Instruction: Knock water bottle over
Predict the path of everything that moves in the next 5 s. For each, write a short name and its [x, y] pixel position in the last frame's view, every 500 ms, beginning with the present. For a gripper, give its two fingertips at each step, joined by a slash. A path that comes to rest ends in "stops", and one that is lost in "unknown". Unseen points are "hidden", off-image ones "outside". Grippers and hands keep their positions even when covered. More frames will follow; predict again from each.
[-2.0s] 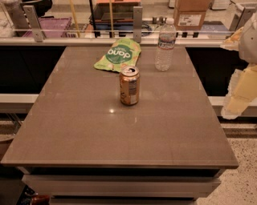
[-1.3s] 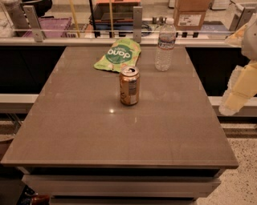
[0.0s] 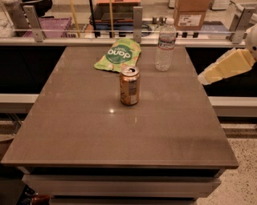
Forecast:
robot gripper with yellow fingers: [202, 81]/[200, 77] [196, 72]/[195, 68] [189, 62]/[189, 58] [180, 56]/[180, 52] [167, 54]/[169, 50] [165, 53]/[166, 50] [162, 51]/[163, 47] [160, 50]/[161, 46] [155, 48]/[157, 44] [151, 48]/[154, 44] [151, 47]/[155, 42]

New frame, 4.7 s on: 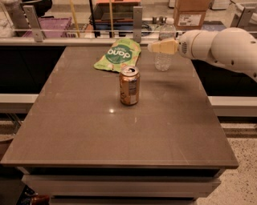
clear plastic water bottle: [165, 46] [164, 46] [163, 46] [162, 46] [163, 45] [164, 43] [167, 41] [170, 40] [173, 43] [175, 46] [175, 50]
robot gripper with yellow fingers: [150, 48]/[153, 43] [152, 47]/[155, 42] [154, 45]/[157, 41] [156, 44]/[159, 40] [156, 42]/[159, 38] [157, 40]/[160, 36] [160, 38]/[163, 34] [162, 37]/[165, 33] [164, 39]/[167, 36] [165, 42]/[169, 38] [165, 46]/[169, 42]

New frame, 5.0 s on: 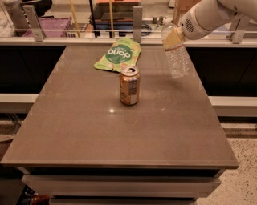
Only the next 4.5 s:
clear plastic water bottle: [175, 50] [174, 56] [174, 62] [172, 65] [169, 68] [166, 70] [163, 72] [161, 73] [160, 73] [159, 71]
robot gripper with yellow fingers: [165, 46]/[169, 42] [163, 52]/[168, 48] [162, 57]/[168, 53] [160, 60]/[167, 56] [157, 63]/[164, 60] [153, 65]/[161, 62] [150, 67]/[158, 64] [148, 69]/[156, 65] [147, 70]/[153, 65] [146, 68]/[152, 63]

